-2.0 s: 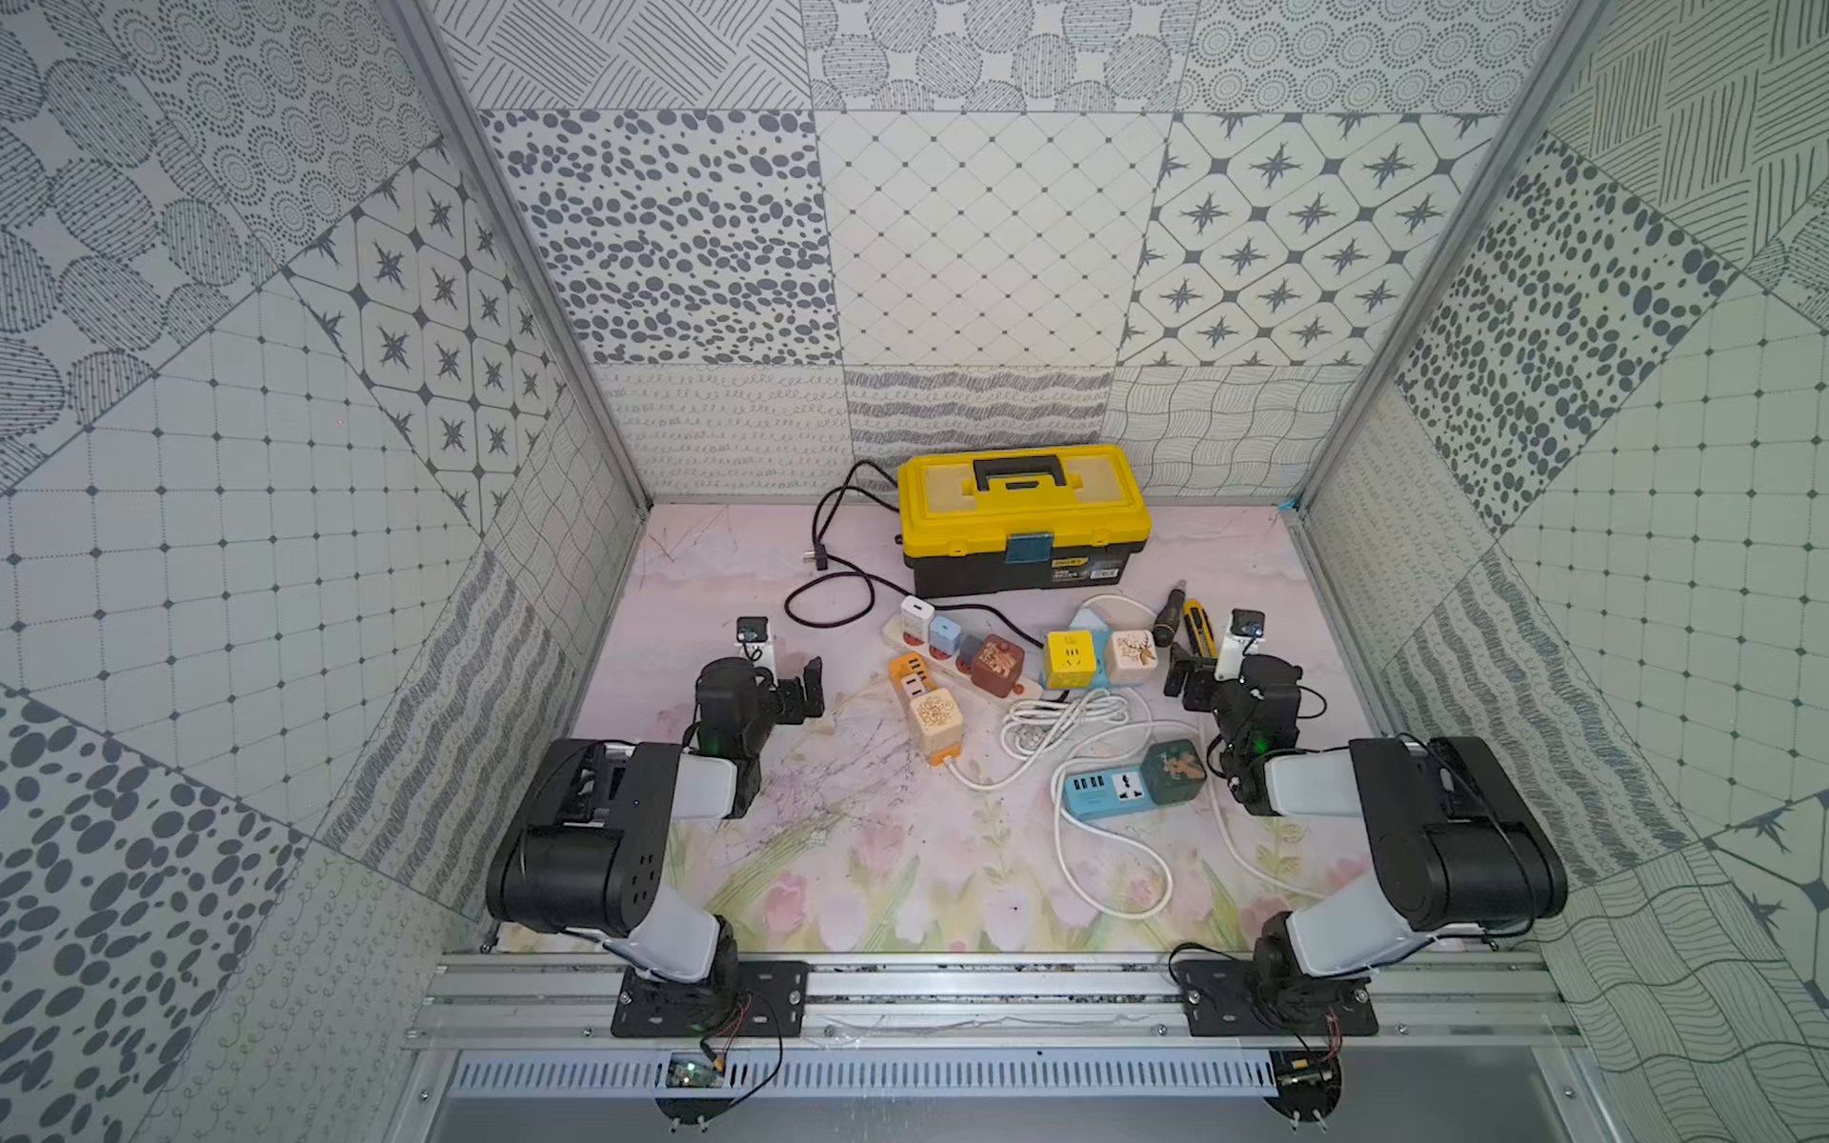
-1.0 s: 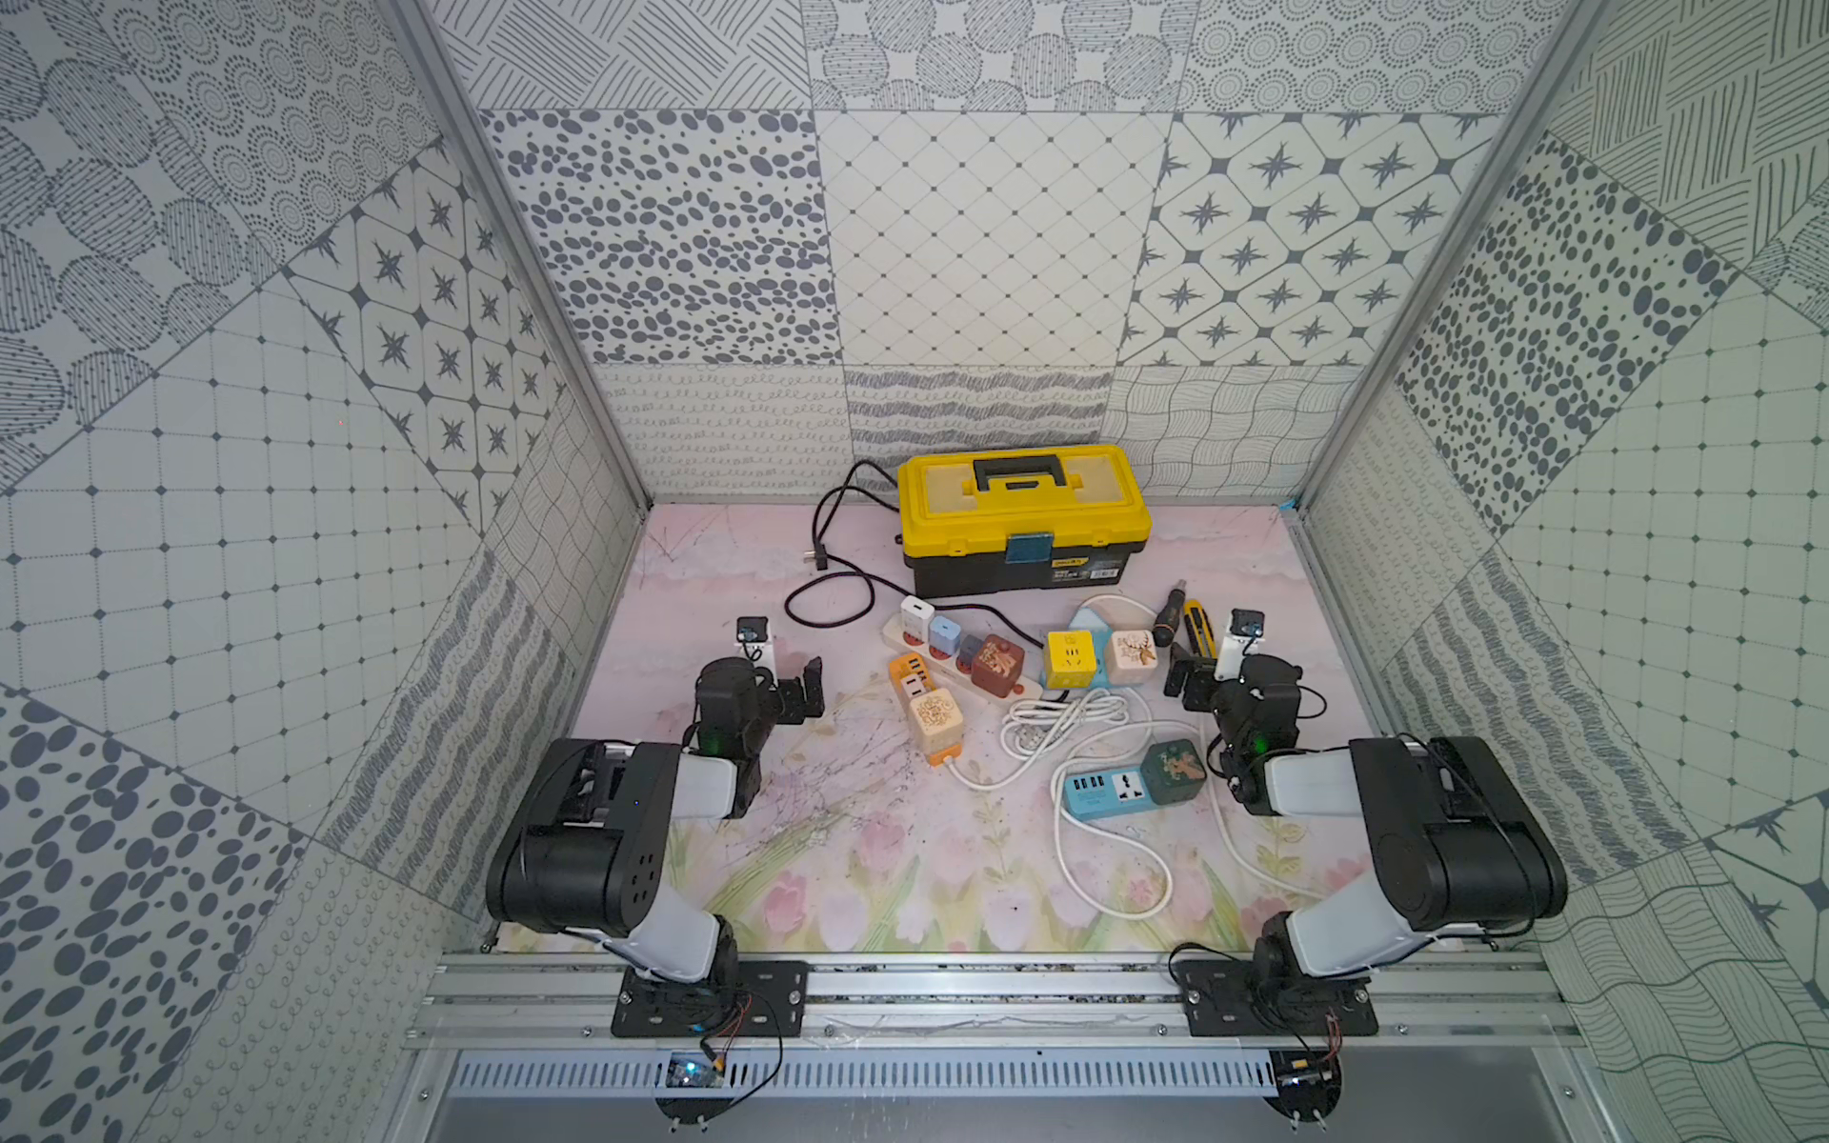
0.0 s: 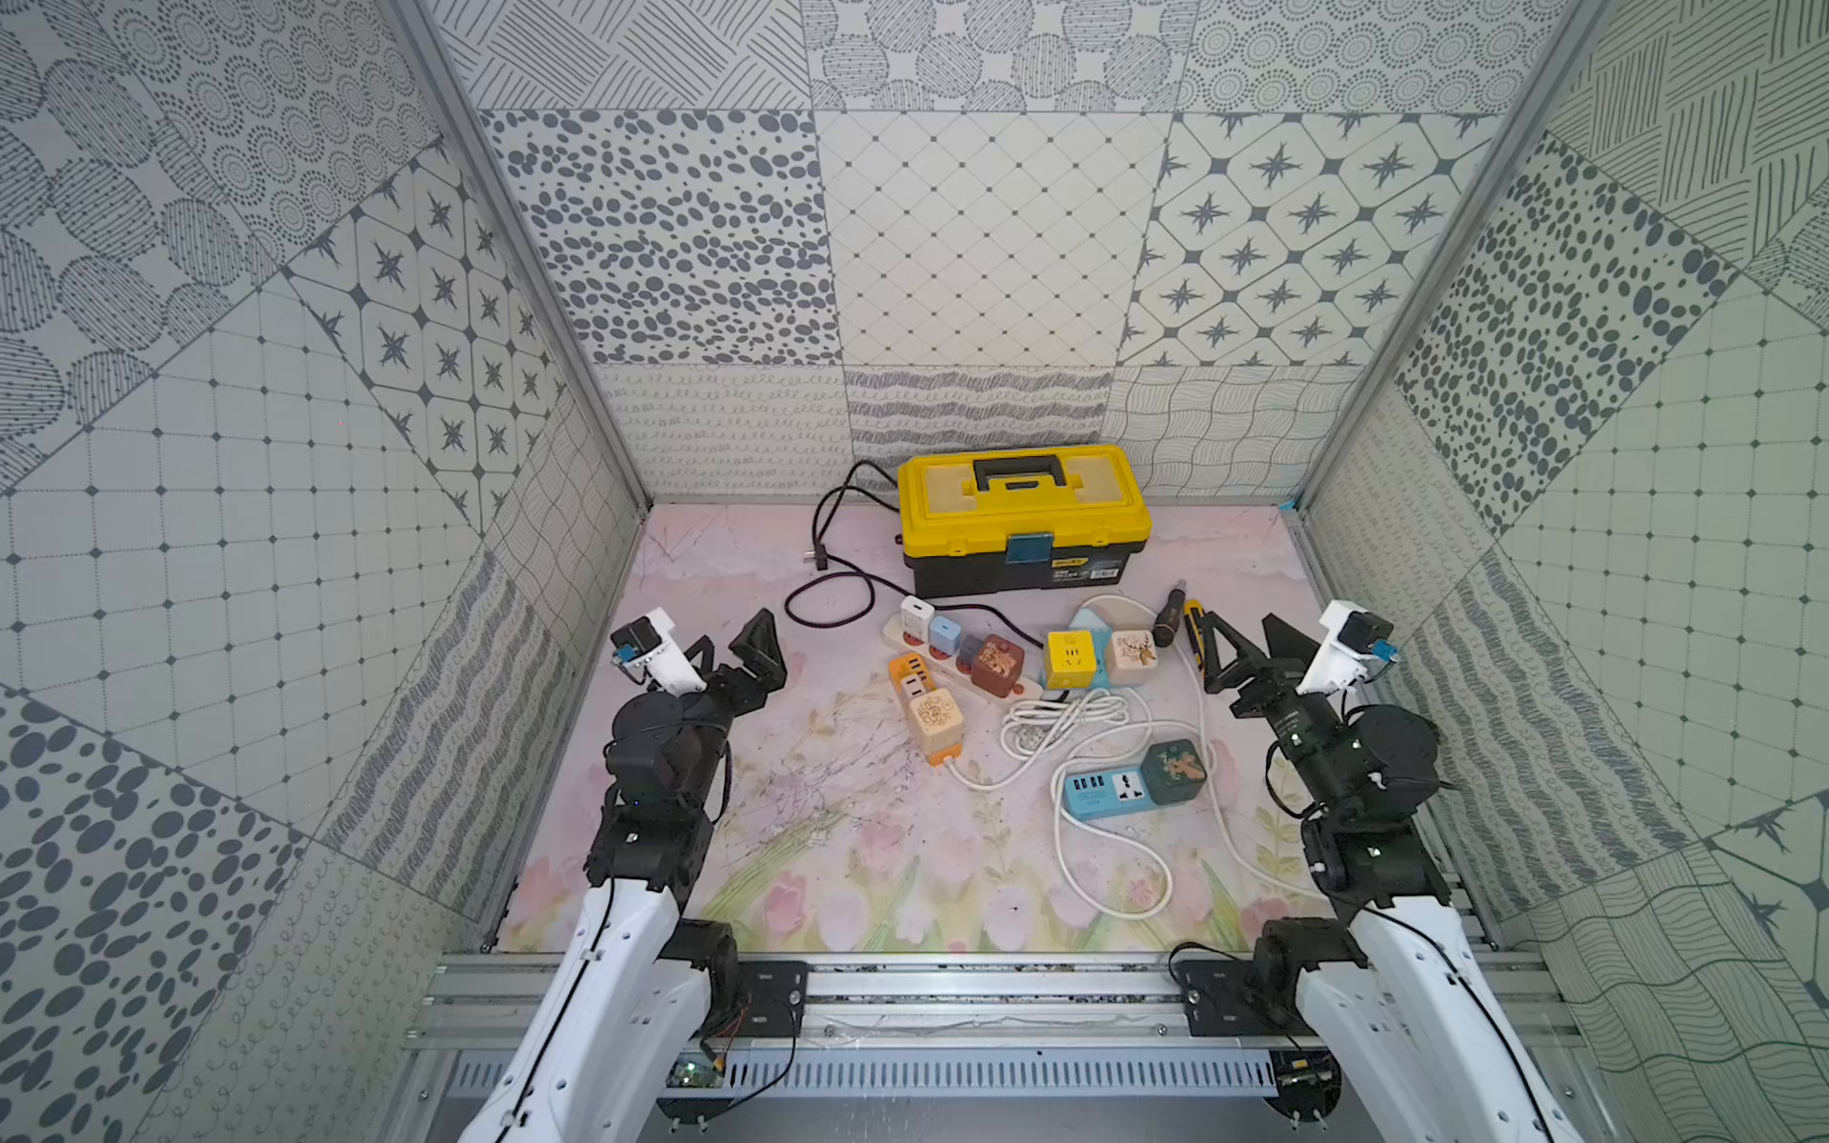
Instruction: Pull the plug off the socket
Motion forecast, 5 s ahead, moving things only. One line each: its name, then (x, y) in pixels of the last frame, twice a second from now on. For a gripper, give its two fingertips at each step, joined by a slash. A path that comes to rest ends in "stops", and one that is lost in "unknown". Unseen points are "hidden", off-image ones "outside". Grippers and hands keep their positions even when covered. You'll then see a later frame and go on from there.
beige cube plug: (934, 717) (934, 717) (934, 717) (934, 717) hidden hidden (963, 757) stops
orange power strip: (926, 709) (926, 709) (926, 709) (926, 709) (925, 712) (921, 714) (934, 749) stops
robot's left gripper: (708, 639)/(766, 613) (835, 671)/(867, 646) (849, 704)/(887, 676) (813, 723)/(848, 683) (811, 721)/(845, 682) (824, 738)/(854, 695) (866, 766)/(886, 735) (886, 761)/(905, 730) (893, 749)/(905, 725) stops
robot's right gripper: (1204, 616)/(1260, 620) (1075, 683)/(1109, 651) (953, 740)/(997, 697) (907, 714)/(971, 688) (898, 725)/(952, 699) (907, 728)/(947, 706) (944, 770)/(975, 739) stops

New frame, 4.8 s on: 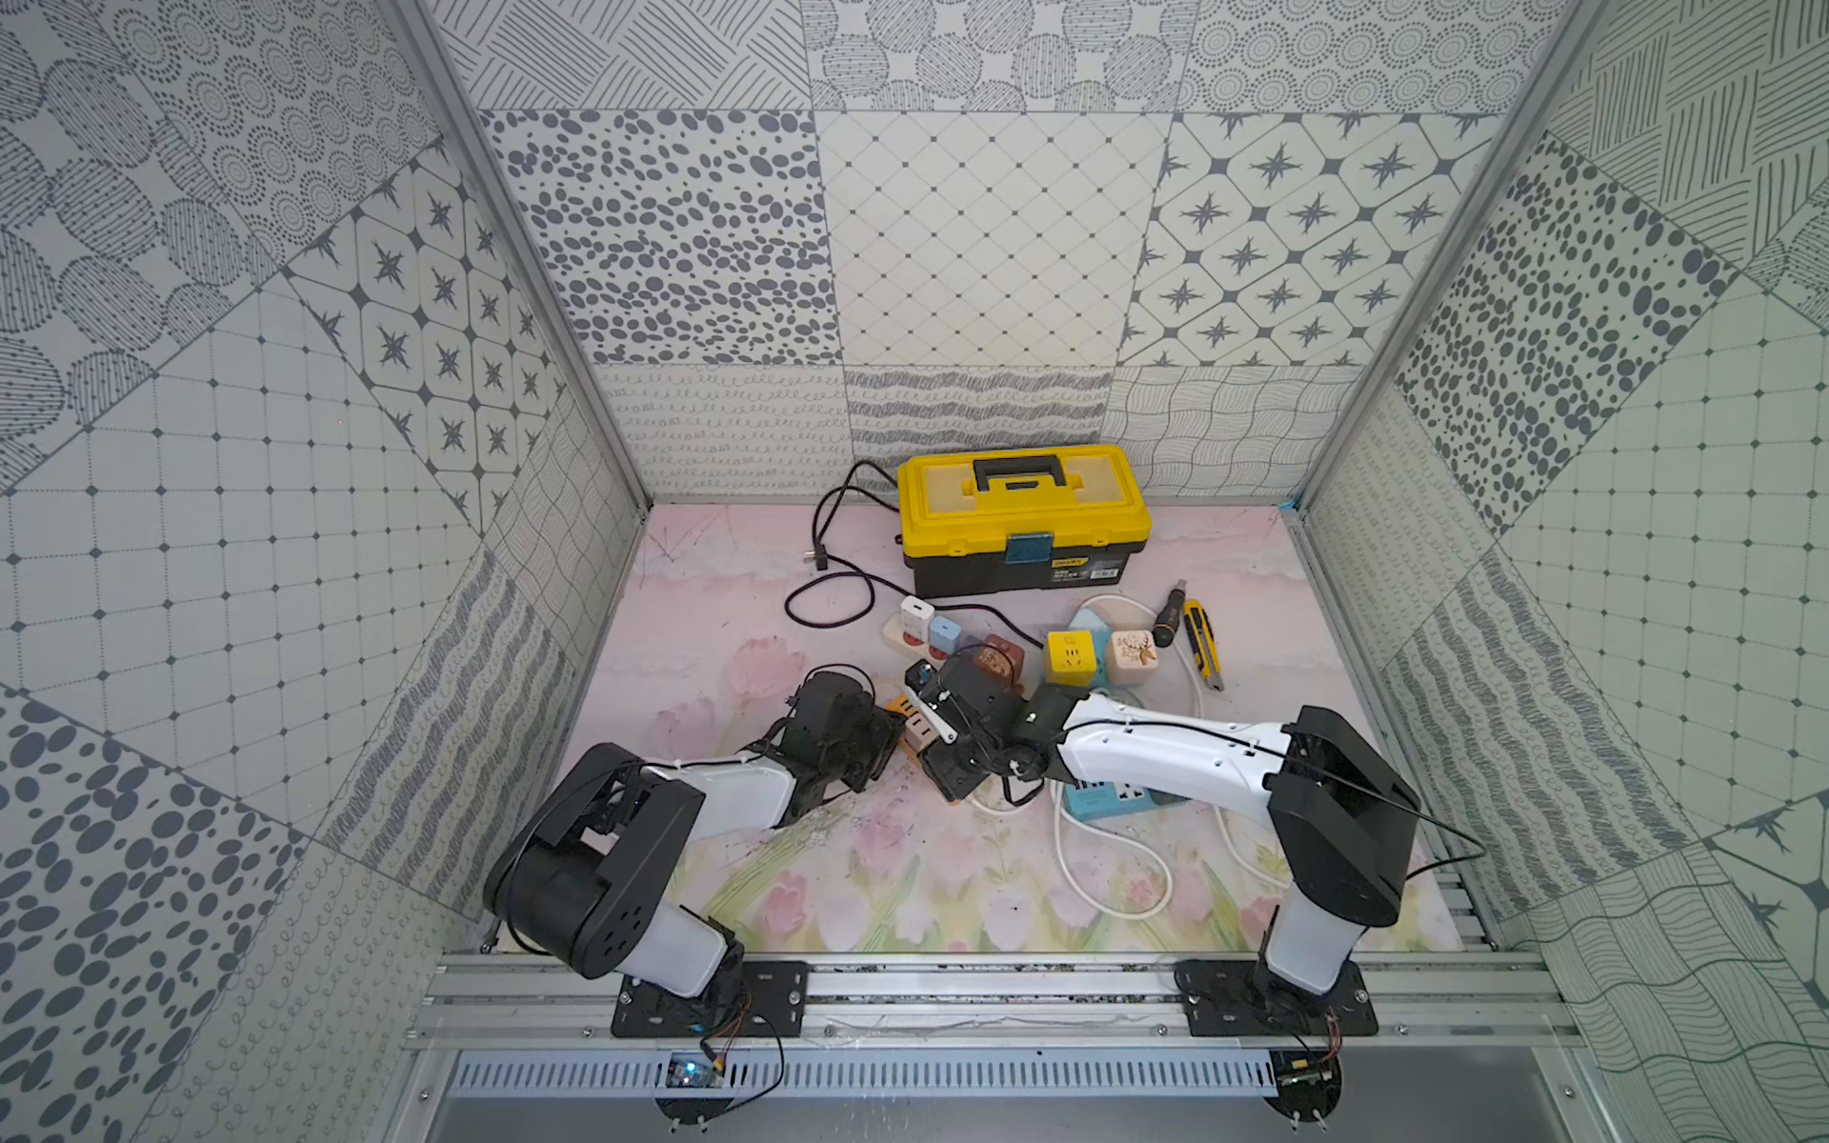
beige cube plug: (949, 754) (953, 756) (951, 768) (951, 756) (899, 695) (837, 656) (805, 658) (796, 684) stops
robot's left gripper: (892, 744)/(903, 723) (895, 748)/(905, 727) (896, 749)/(906, 728) (861, 754)/(889, 714) (774, 712)/(816, 692) (733, 733)/(783, 711) (733, 741)/(783, 717) (768, 750)/(811, 726) (840, 748)/(891, 729) (886, 728)/(945, 739) (896, 723)/(939, 744)
robot's right gripper: (929, 766)/(964, 737) (928, 773)/(963, 741) (939, 780)/(972, 745) (961, 755)/(993, 726) (893, 693)/(916, 691) (818, 643)/(848, 648) (774, 638)/(817, 639) (846, 640)/(893, 616) (968, 754)/(1006, 738) (953, 764)/(988, 756) (954, 765)/(990, 761)

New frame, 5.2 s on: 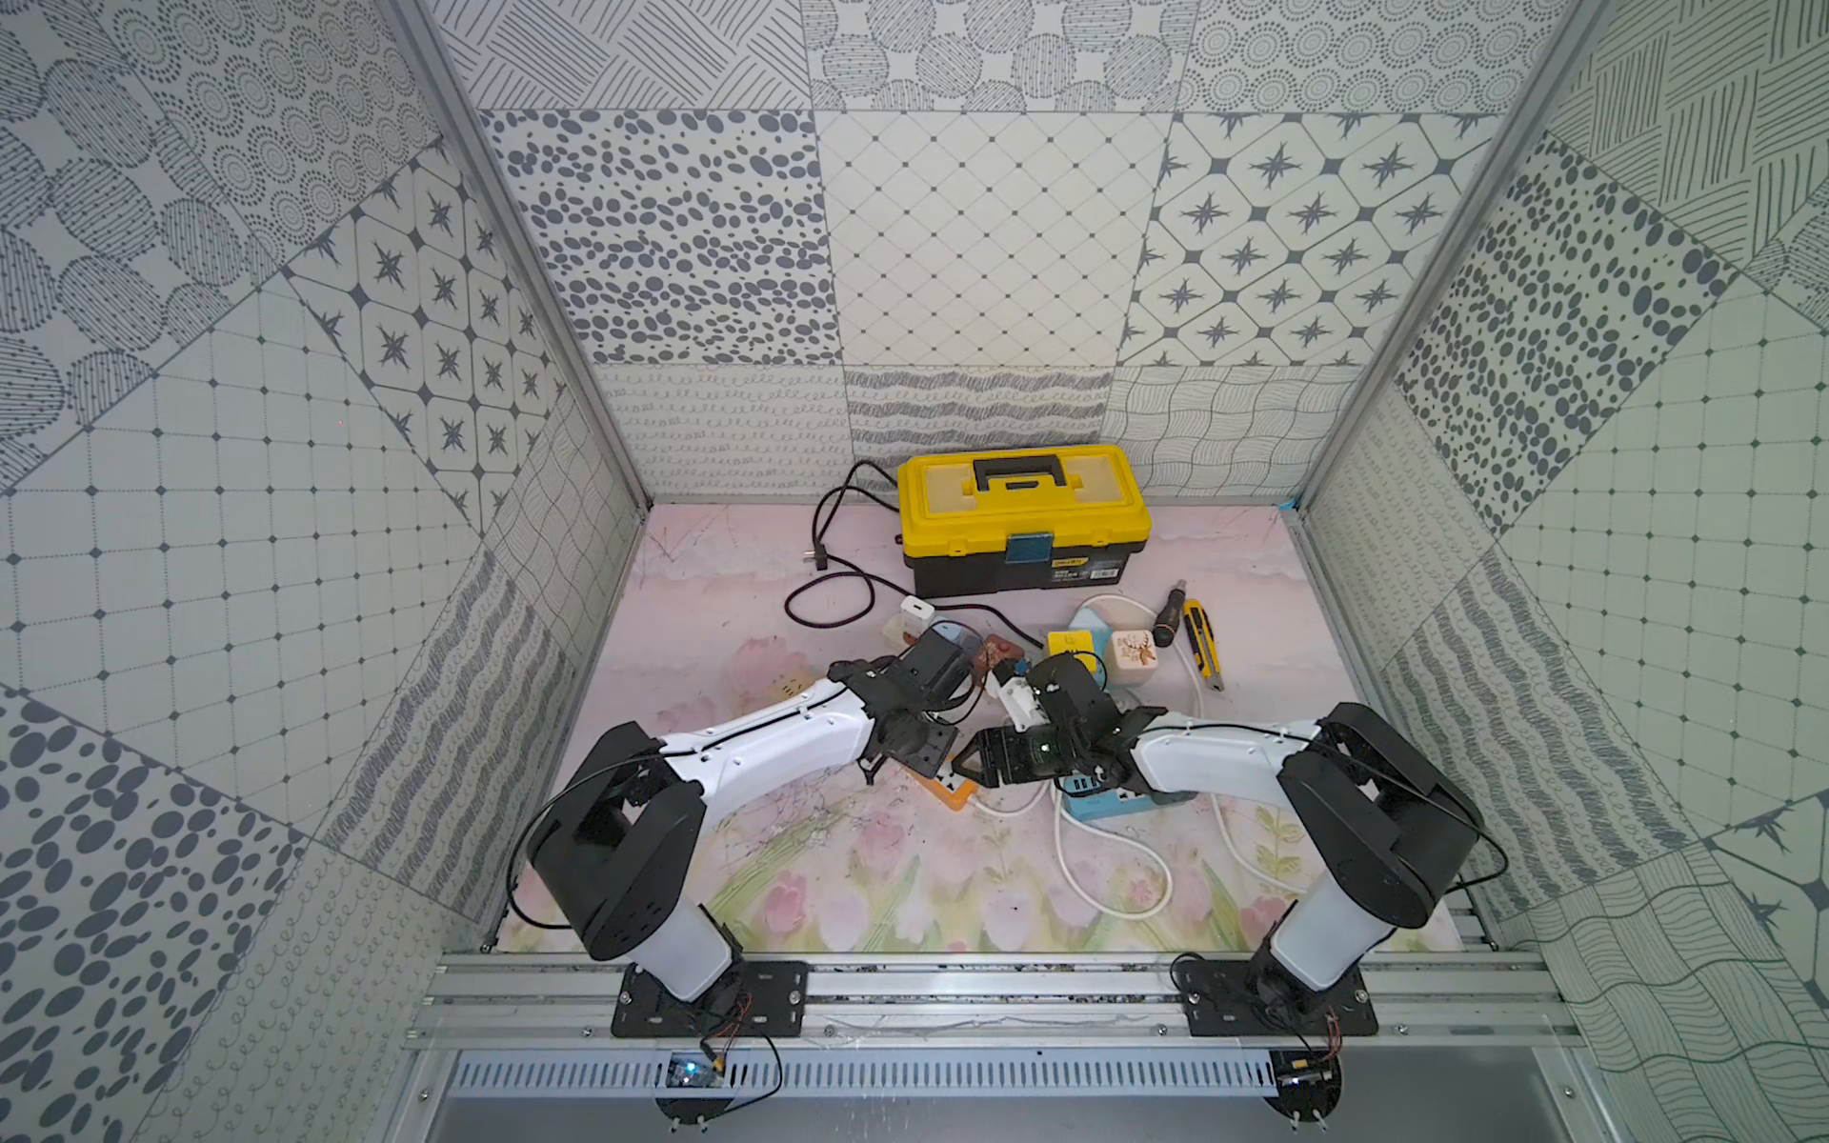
robot's left gripper: (897, 725)/(936, 748) (904, 732)/(932, 751) (892, 749)/(920, 767) (900, 746)/(928, 762) (900, 739)/(929, 754) (835, 736)/(866, 735) (756, 769)/(782, 746) (722, 777)/(764, 721) (752, 757)/(792, 699) (884, 738)/(915, 706) (1003, 756)/(1035, 743)
robot's right gripper: (954, 766)/(990, 762) (949, 763)/(982, 762) (945, 760)/(973, 757) (945, 768)/(973, 758) (961, 783)/(989, 774) (991, 740)/(1020, 731) (993, 724)/(1022, 719) (995, 725)/(1023, 720) (1013, 725)/(1041, 719) (1041, 708)/(1069, 703) (1095, 723)/(1131, 724)

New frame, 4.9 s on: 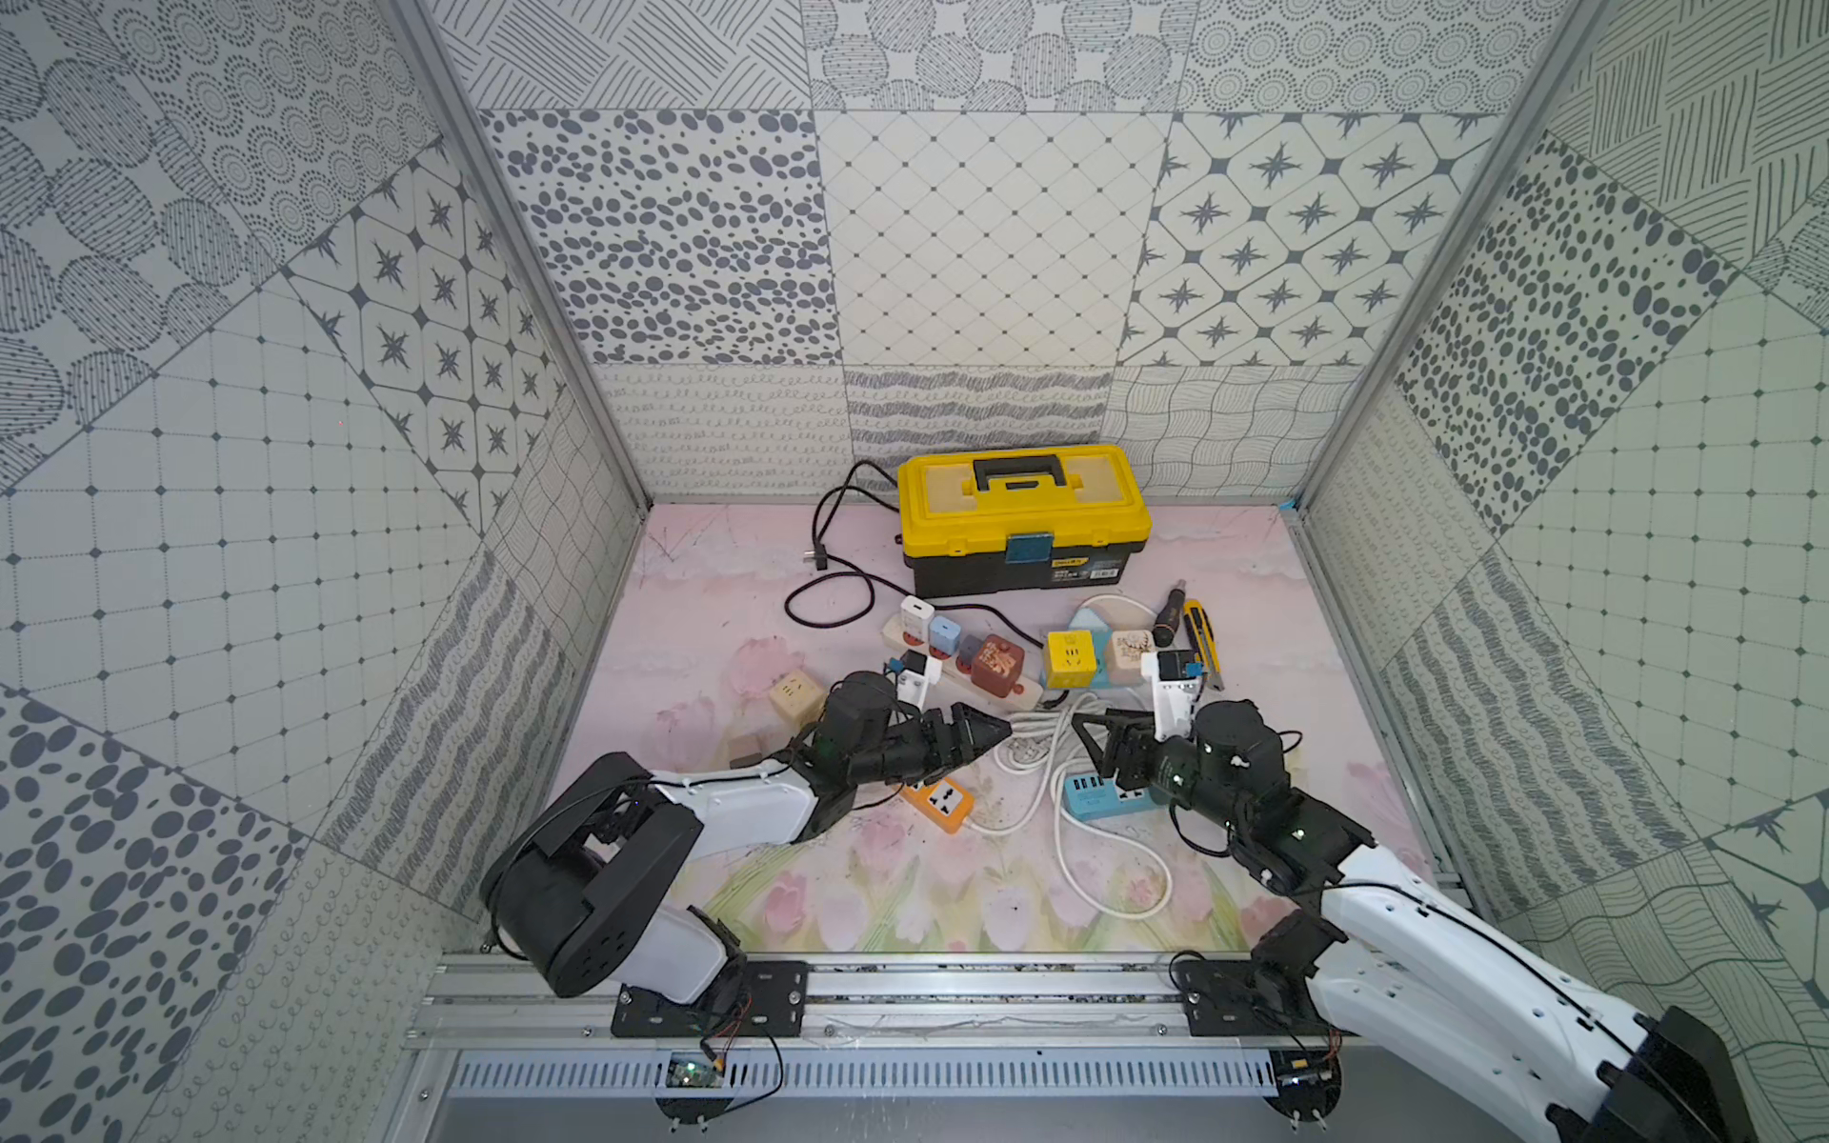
robot's left gripper: (980, 748)/(1011, 731) (1077, 775)/(1117, 778) (1081, 771)/(1121, 792) (1072, 777)/(1096, 821) (1090, 775)/(1103, 822) (1086, 770)/(1099, 817) (1081, 735)/(1103, 763) (1055, 764)/(1107, 768) (1034, 756)/(1092, 765) (1056, 773)/(1094, 780) (1106, 784)/(1114, 786)
robot's right gripper: (1077, 717)/(1110, 714) (1164, 758)/(1210, 770) (1157, 759)/(1216, 780) (1148, 770)/(1202, 791) (1145, 763)/(1201, 780) (1141, 747)/(1202, 755) (1135, 751)/(1190, 754) stops

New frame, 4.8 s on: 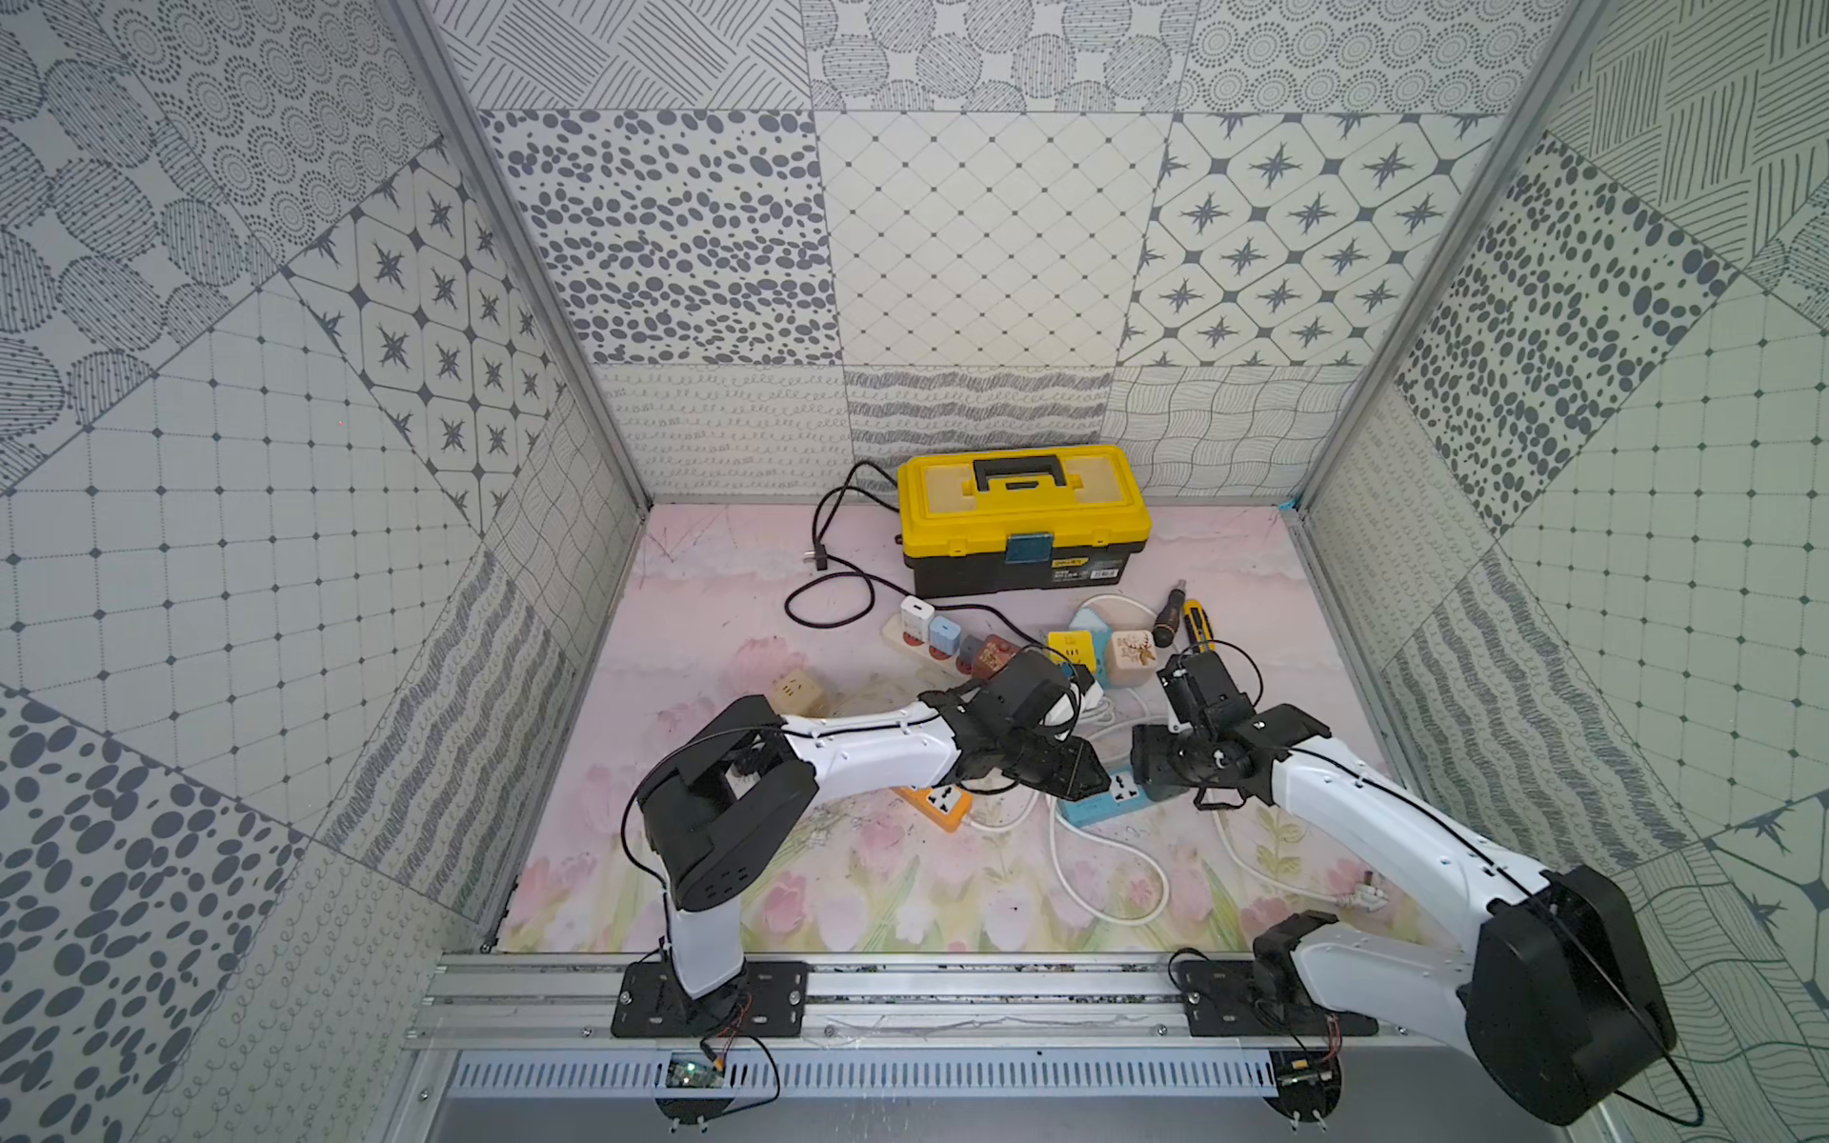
dark green cube plug: (1160, 757) (1160, 759) (1161, 765) (1163, 772) (1165, 768) (1174, 751) (1154, 724) (1052, 717) (908, 742) (805, 781) (780, 806)
robot's left gripper: (1096, 781)/(1110, 785) (1112, 794)/(1118, 795) (1112, 785)/(1118, 785) (1113, 785)/(1119, 785) (1121, 804)/(1127, 806) (1114, 796)/(1124, 798) (1048, 738)/(1082, 753) (886, 685)/(944, 694) (815, 671)/(875, 672) (784, 681)/(847, 678) (785, 683)/(848, 680)
robot's right gripper: (1134, 758)/(1187, 760) (1133, 758)/(1187, 761) (1132, 759)/(1186, 759) (1139, 769)/(1191, 769) (1143, 764)/(1193, 770) (1157, 732)/(1210, 737) (1150, 699)/(1184, 713) (1057, 690)/(1072, 704) (886, 721)/(911, 725) (761, 778)/(795, 772) (766, 774)/(814, 749)

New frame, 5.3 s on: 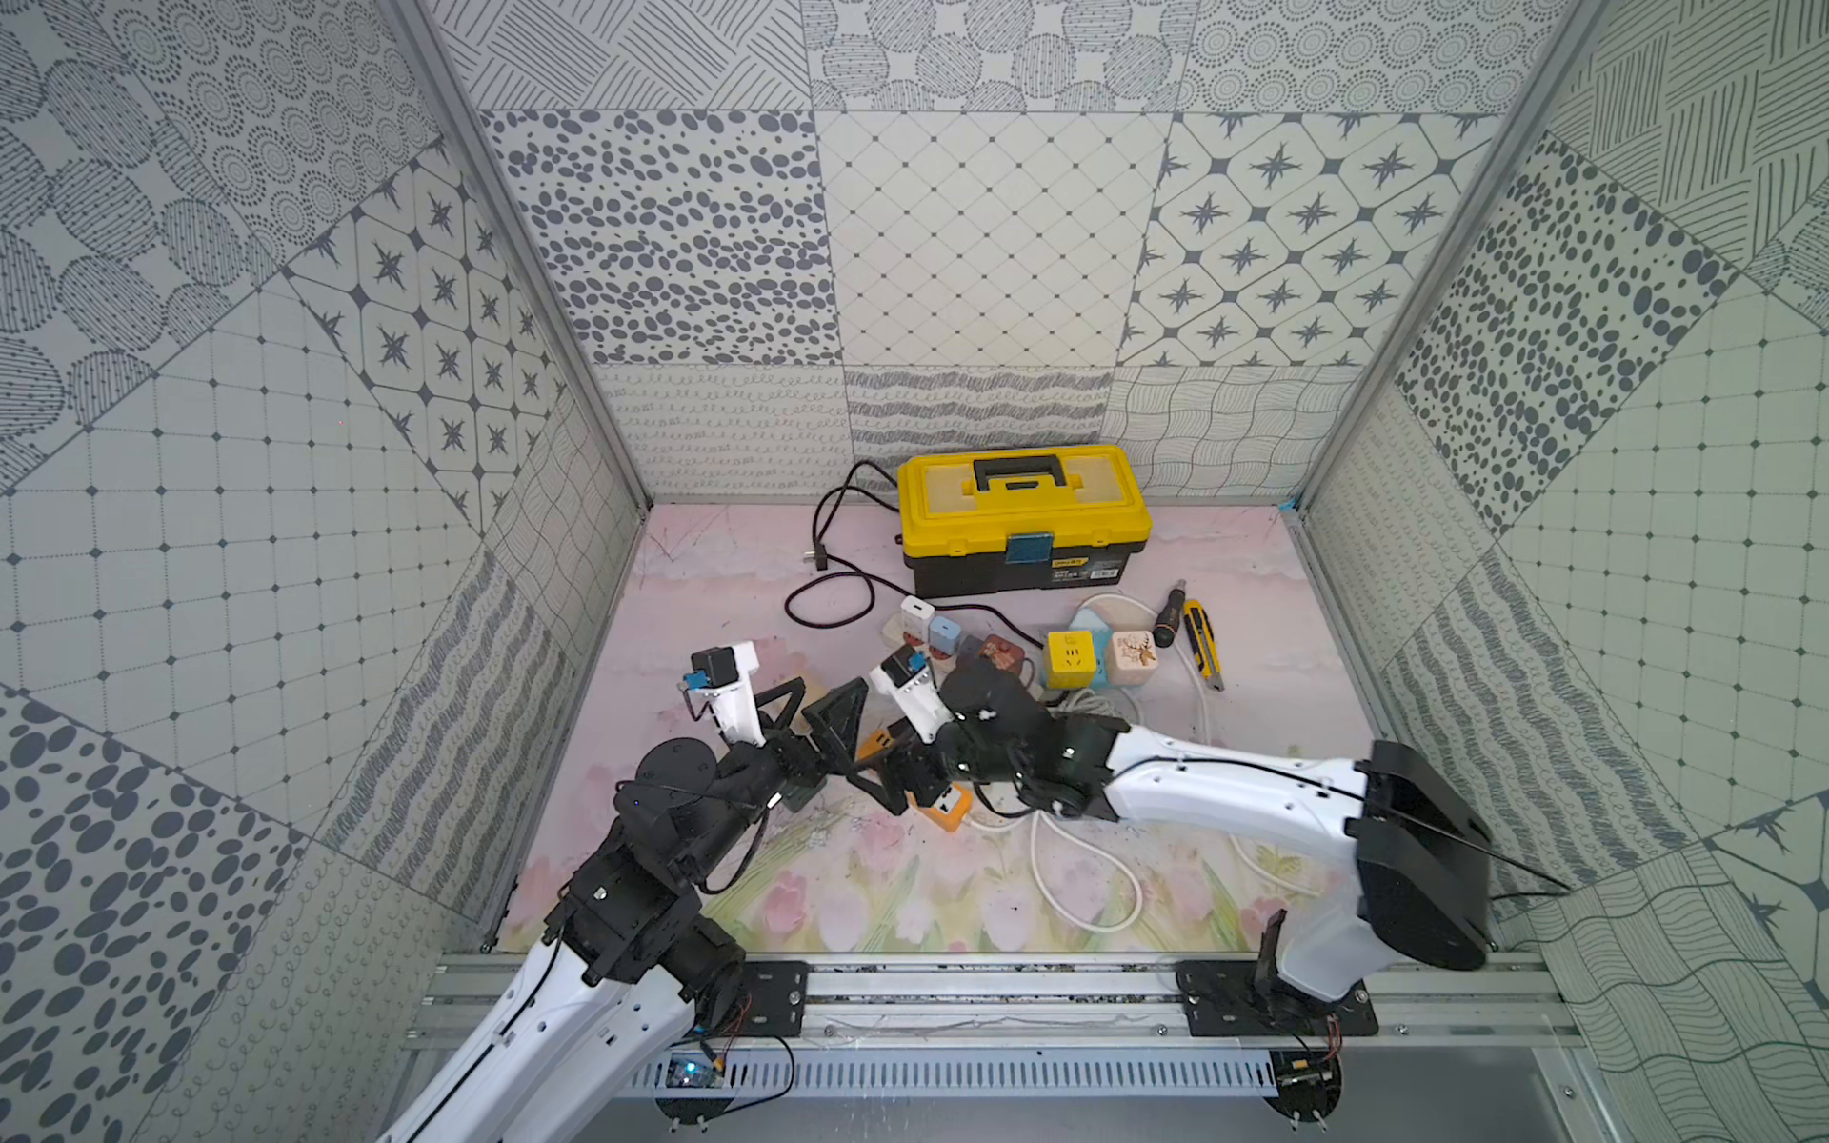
robot's left gripper: (803, 681)/(862, 682) (870, 698)/(920, 696) (910, 724)/(953, 708) (893, 712)/(936, 695) (878, 717)/(922, 699) (878, 720)/(919, 702) (898, 726)/(923, 704) (927, 702)/(941, 686) (937, 688)/(945, 677) stops
robot's right gripper: (848, 773)/(891, 732) (1059, 720)/(1119, 692) (1028, 699)/(1072, 667) (980, 672)/(1021, 628) (976, 679)/(1013, 636) (970, 684)/(994, 655) (946, 697)/(981, 677) stops

